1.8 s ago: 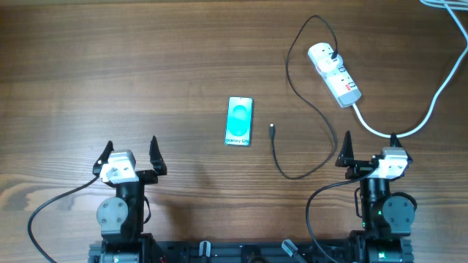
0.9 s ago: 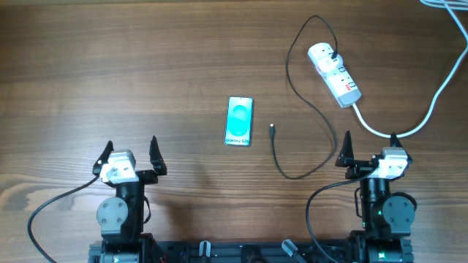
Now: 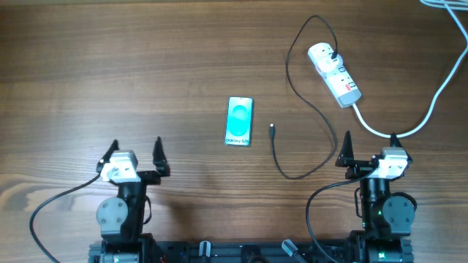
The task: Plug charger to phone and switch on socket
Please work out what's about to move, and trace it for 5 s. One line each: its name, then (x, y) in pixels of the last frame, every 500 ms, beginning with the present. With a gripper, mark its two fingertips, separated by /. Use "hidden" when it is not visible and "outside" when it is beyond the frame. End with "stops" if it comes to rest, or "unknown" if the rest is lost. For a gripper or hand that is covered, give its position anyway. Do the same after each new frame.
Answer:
robot's left gripper: (119, 140)/(158, 138) (144, 136)/(172, 170) (115, 92)/(155, 84) (183, 94)/(219, 83) (220, 92)/(257, 93) (225, 106)/(259, 104) (223, 112)/(256, 113) (222, 121)/(254, 123) (226, 122)/(257, 124) (228, 124)/(252, 125) (225, 124)/(257, 126)

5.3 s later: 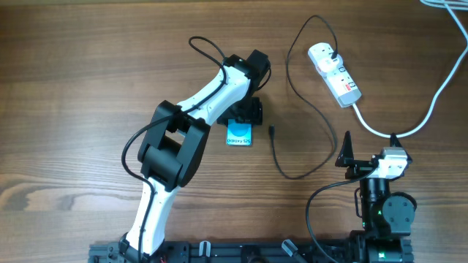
phone with turquoise screen: (240, 121) (240, 123) (240, 124) (239, 125) (239, 126) (239, 126) (239, 126) (234, 126) (230, 126) stops
robot's left gripper: (229, 124)/(253, 126) (229, 126)/(251, 128) (227, 127)/(251, 129) (224, 129)/(256, 131) (224, 129)/(257, 131) (227, 129)/(253, 131) (229, 130)/(252, 131) (222, 130)/(245, 130) (220, 127)/(245, 123) (219, 132)/(251, 131) (219, 132)/(248, 130)

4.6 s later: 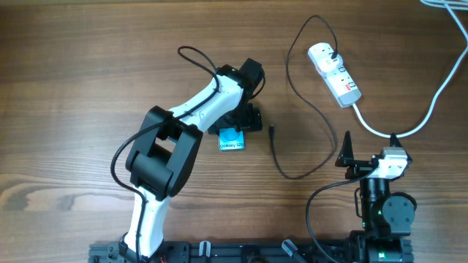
robot's left gripper: (219, 133)/(251, 131) (219, 132)/(247, 130) (217, 131)/(246, 130) (219, 130)/(242, 128) (216, 130)/(244, 128) (219, 129)/(242, 127) (211, 128)/(243, 125) (215, 129)/(239, 126) (215, 131)/(239, 128) (216, 124)/(241, 121) (209, 135)/(241, 130)

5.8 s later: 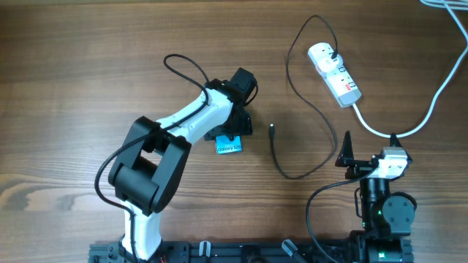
phone with turquoise screen: (226, 129) (227, 129) (226, 128) (226, 128) (232, 119) (240, 99) (239, 83) (234, 80) (232, 80) hidden hidden
robot's left gripper: (215, 135)/(241, 132) (210, 133)/(242, 129) (214, 131)/(237, 128) (214, 129)/(236, 126) (220, 128)/(241, 122) (235, 106)/(245, 89) (239, 92)/(241, 72) (231, 88)/(232, 66) stops
robot's right gripper: (349, 132)/(391, 134) (349, 132)/(391, 134) (349, 132)/(391, 134) (349, 132)/(391, 134) (349, 132)/(391, 134) (349, 132)/(391, 134) (342, 145)/(370, 124) (334, 100)/(352, 99) (290, 112)/(327, 114) (215, 88)/(250, 84) (219, 81)/(242, 80)

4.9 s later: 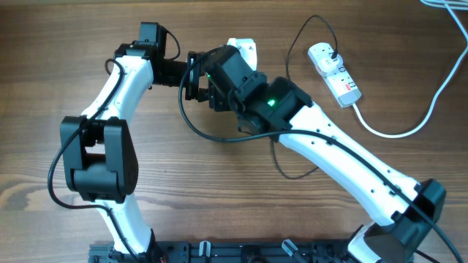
robot's left gripper: (230, 90)/(232, 67) (230, 90)/(232, 67) (230, 90)/(232, 67) (230, 88)/(232, 66) (229, 93)/(232, 59) (230, 89)/(232, 63) (230, 82)/(231, 69) (231, 81)/(231, 70) (231, 80)/(231, 70) (231, 76)/(231, 75) (228, 76)/(228, 75)
robot's right gripper: (217, 83)/(245, 81) (220, 79)/(238, 78) (223, 77)/(237, 77) (234, 77)/(235, 77) (250, 66)/(251, 66) (236, 82)/(236, 83) (239, 75)/(239, 76) (237, 77)/(237, 78) (237, 77)/(237, 78) (231, 67)/(235, 79) (301, 35)/(340, 62)

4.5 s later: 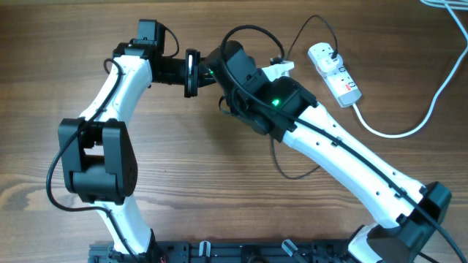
phone with turquoise screen: hidden (228, 75) (205, 80) (197, 81) (194, 82) (194, 82) (203, 62) (214, 62) (225, 61) (230, 63) (231, 65)
black charger cable: (307, 102) (307, 102) (307, 102) (307, 102) (307, 102) (307, 102) (295, 98) (291, 94) (286, 91) stops
robot's left gripper: (231, 76)/(231, 75) (228, 76)/(228, 75) (210, 82)/(210, 81) (193, 83)/(193, 83) (193, 84)/(193, 83) (193, 84)/(193, 84) (206, 63)/(207, 63) (232, 62)/(232, 62) (232, 63)/(232, 63) (233, 63)/(233, 63) (235, 70)/(235, 69)
robot's right gripper: (231, 67)/(235, 79) (301, 35)/(340, 62) (281, 113)/(308, 113) (270, 137)/(279, 137) (272, 139)/(277, 139) (273, 138)/(274, 138) (255, 129)/(256, 128) (235, 129)/(236, 128) (239, 118)/(239, 118) stops

